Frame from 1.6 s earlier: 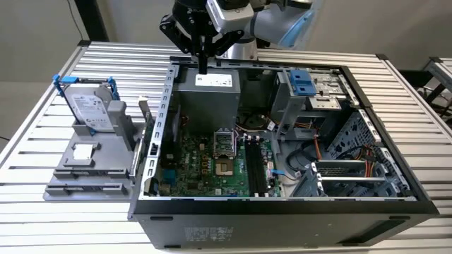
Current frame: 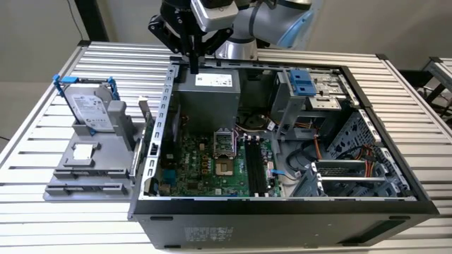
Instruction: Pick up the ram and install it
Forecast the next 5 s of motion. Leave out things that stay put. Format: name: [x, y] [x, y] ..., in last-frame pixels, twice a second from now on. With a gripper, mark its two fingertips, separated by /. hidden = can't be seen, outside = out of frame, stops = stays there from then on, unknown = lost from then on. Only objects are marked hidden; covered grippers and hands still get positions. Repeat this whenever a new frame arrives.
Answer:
gripper: [196, 71]/[196, 71] [191, 71]/[191, 71] [184, 70]/[184, 70] [176, 70]/[176, 70] [170, 70]/[170, 70] [162, 70]/[162, 70] [154, 69]/[154, 69] [146, 69]/[146, 69] [138, 69]/[138, 69] [130, 69]/[130, 69] [122, 68]/[122, 68]

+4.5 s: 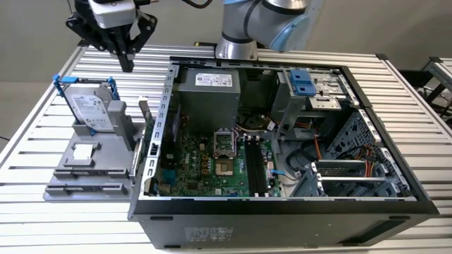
gripper: [130, 69]/[130, 69] [122, 68]/[122, 68] [114, 68]/[114, 68] [106, 68]/[106, 68] [98, 68]/[98, 68] [90, 67]/[90, 67] [83, 67]/[83, 67] [77, 67]/[77, 67] [73, 67]/[73, 67] stops

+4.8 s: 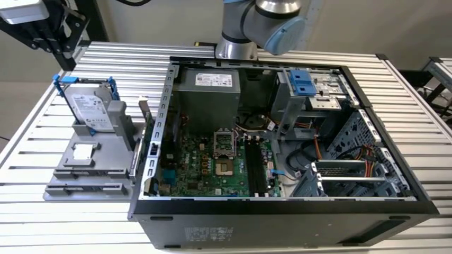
gripper: [71, 67]/[71, 67] [70, 67]/[70, 67] [68, 70]/[68, 70] [66, 74]/[66, 74] [63, 79]/[63, 79] [60, 84]/[60, 84] [56, 90]/[56, 90] [51, 96]/[51, 96] [45, 102]/[45, 102] [40, 108]/[40, 108] [36, 114]/[36, 114]

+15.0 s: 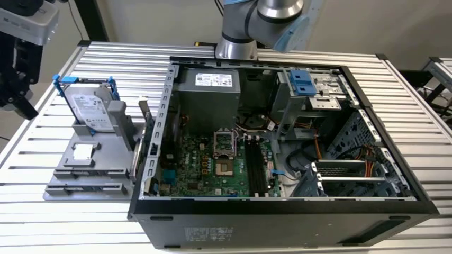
gripper: [30, 114]/[30, 114] [29, 114]/[29, 114] [29, 114]/[29, 114] [28, 114]/[28, 114] [28, 114]/[28, 114] [28, 114]/[28, 114] [28, 114]/[28, 114] [30, 115]/[30, 115] [34, 116]/[34, 116] [36, 116]/[36, 116] [38, 107]/[29, 123]

